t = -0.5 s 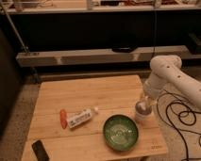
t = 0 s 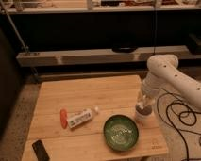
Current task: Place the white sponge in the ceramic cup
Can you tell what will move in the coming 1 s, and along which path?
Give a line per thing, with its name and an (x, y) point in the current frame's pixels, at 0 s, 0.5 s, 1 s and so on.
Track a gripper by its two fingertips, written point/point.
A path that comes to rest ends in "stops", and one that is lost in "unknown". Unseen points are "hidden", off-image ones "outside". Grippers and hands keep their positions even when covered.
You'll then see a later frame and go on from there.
robot's right gripper: (146, 106)/(137, 100) (149, 109)/(133, 97) (148, 109)/(132, 96)

